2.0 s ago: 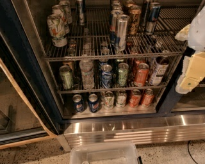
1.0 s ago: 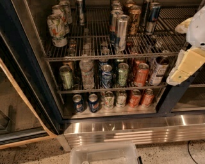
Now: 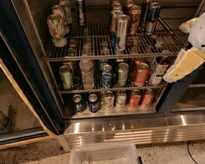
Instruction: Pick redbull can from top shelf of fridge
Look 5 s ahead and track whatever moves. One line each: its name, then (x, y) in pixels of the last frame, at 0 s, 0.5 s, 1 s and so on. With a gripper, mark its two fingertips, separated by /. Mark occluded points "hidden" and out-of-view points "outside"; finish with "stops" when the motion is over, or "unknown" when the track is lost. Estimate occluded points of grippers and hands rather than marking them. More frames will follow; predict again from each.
robot gripper with yellow fingers: (165, 79)/(180, 28) (161, 70)/(186, 23) (155, 60)/(188, 18) (151, 54)/(186, 17) (147, 51)/(185, 16) (143, 48)/(182, 16) (137, 43)/(179, 15) (133, 39)/(177, 18) (132, 36)/(177, 21) (133, 36)/(178, 24) (133, 34)/(178, 23)

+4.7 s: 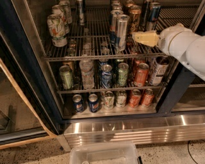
robot gripper with yellow fingers: (133, 36)/(178, 25) (133, 34)/(178, 22) (133, 32)/(178, 20) (134, 30)/(178, 17) (136, 28)/(176, 16) (139, 25)/(173, 16) (139, 23)/(171, 14) (139, 21)/(169, 13) (140, 19)/(167, 13) (141, 17)/(165, 13) (143, 16)/(161, 14)

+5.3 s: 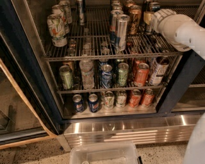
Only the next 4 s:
blue and silver Red Bull can: (152, 19) (153, 19) (154, 19) (155, 17) (156, 14) (158, 16) (159, 18) (157, 21) (157, 25)
robot gripper with yellow fingers: (144, 16)/(159, 15) (145, 16)/(160, 16) (146, 16)/(161, 16) (146, 14)/(162, 14) (147, 11)/(164, 11) (148, 12)/(166, 12) (150, 14)/(167, 14) (147, 17)/(166, 18) (146, 21)/(166, 21)

